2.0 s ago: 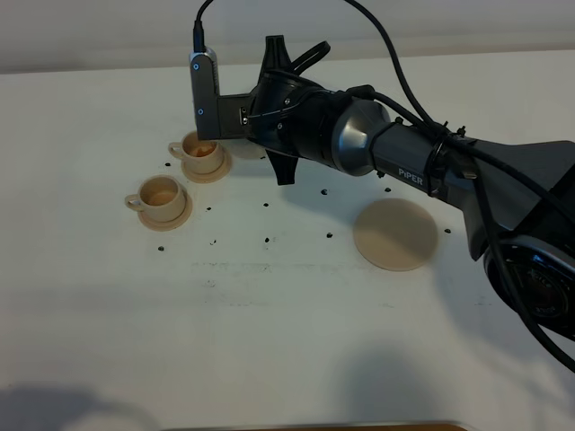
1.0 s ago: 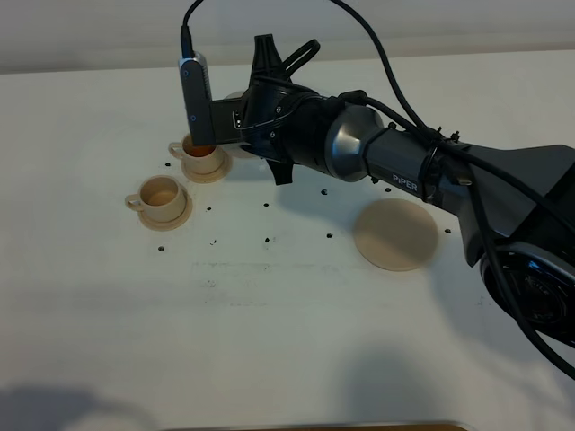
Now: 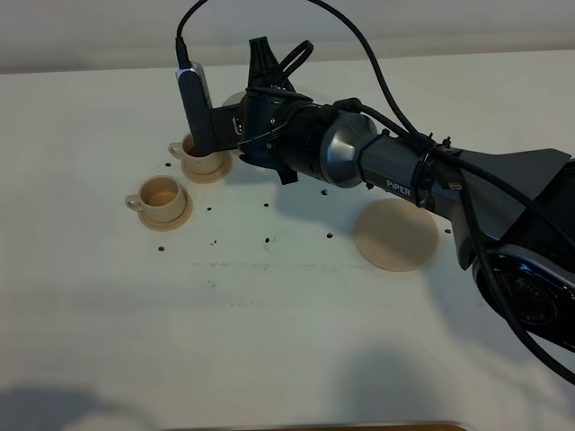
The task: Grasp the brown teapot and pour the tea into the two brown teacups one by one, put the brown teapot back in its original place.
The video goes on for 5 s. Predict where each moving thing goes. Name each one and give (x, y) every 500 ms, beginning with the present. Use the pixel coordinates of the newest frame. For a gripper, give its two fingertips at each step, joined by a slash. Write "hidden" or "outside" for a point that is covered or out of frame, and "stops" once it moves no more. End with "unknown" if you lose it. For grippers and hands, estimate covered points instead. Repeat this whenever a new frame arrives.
black robot gripper: (284, 128)/(283, 119) (284, 125)/(283, 116) (283, 122)/(281, 113) (283, 120)/(281, 111) (283, 115)/(280, 106) (283, 114)/(280, 105) (283, 125)/(283, 116) (282, 131)/(285, 122) (281, 131)/(286, 123) (283, 145)/(290, 138) (285, 140)/(292, 132)

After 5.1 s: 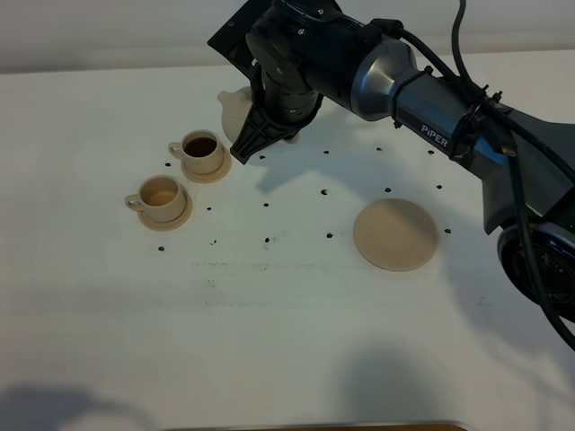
brown teapot: (254, 117) (248, 141) (248, 155) (240, 157) (229, 157) (217, 157) (213, 170) (209, 176) (210, 163) (210, 168) (209, 172)
black robot gripper: (286, 138)/(292, 131) (277, 161)/(284, 154) (276, 175)/(283, 168) (270, 177)/(276, 170) (261, 176)/(267, 169) (252, 175)/(259, 168) (250, 187)/(256, 180) (248, 190)/(253, 182) (251, 175)/(255, 166) stops

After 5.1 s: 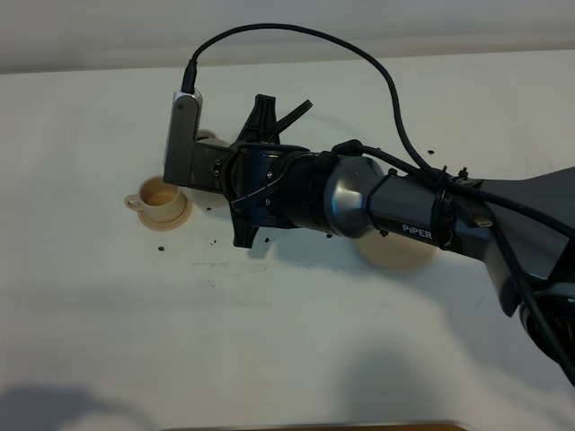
brown teapot: (209, 173) (210, 169) (207, 172) (206, 171) (206, 169) (203, 171) (200, 164) (198, 160) (199, 166) stops
black robot gripper: (251, 178)/(252, 169) (251, 171)/(252, 162) (249, 170)/(248, 161) (248, 167)/(246, 158) (247, 163)/(244, 154) (243, 164)/(241, 155) (241, 156)/(237, 147) (239, 151)/(235, 142) stops

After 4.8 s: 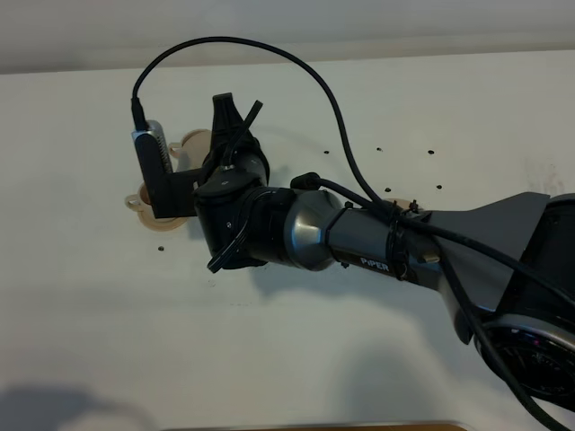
brown teapot: (200, 165) (198, 165) (196, 163) (192, 162) (190, 162) (191, 162) (190, 160) (189, 156) (190, 151) stops
black robot gripper: (238, 153)/(234, 145) (235, 153)/(230, 144) (233, 149)/(228, 141) (230, 147)/(224, 140) (227, 146)/(221, 139) (228, 145)/(222, 138) (228, 143)/(221, 135) (226, 139)/(219, 131) (227, 134)/(221, 127) (228, 131)/(221, 123) (227, 130)/(220, 123)

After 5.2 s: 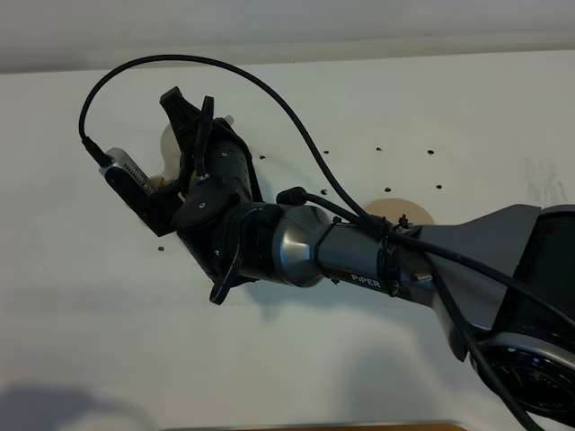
brown teapot: (193, 148) (194, 148) (194, 148) (193, 148) (193, 148) (192, 152) (191, 161) (197, 134) (193, 184) (170, 224) (167, 240)
black robot gripper: (227, 129)/(220, 123) (227, 128)/(220, 122) (227, 128)/(220, 122) (226, 128)/(219, 122) (226, 128)/(219, 122) (227, 135)/(220, 128) (229, 150)/(225, 141) (239, 139)/(241, 130) (231, 204)/(238, 196) (206, 242)/(212, 234) (201, 257)/(207, 250)

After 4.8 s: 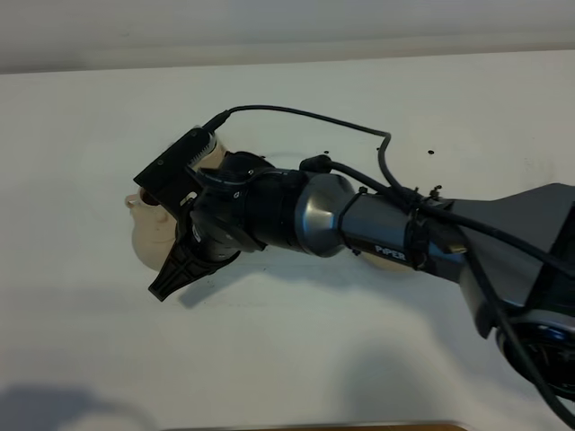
brown teapot: (167, 237) (167, 243) (178, 193) (308, 153) (424, 169) (440, 190) (433, 214) (405, 220) (398, 221) (392, 223) (389, 224)
black robot gripper: (201, 254)/(208, 247) (201, 260)/(207, 253) (216, 214)/(222, 207) (338, 185)/(346, 179) (446, 213)/(455, 209) (455, 233)/(464, 230) (445, 251)/(454, 248) (420, 255)/(429, 252) (414, 256)/(423, 253) (410, 256)/(419, 253) (407, 257)/(416, 253)

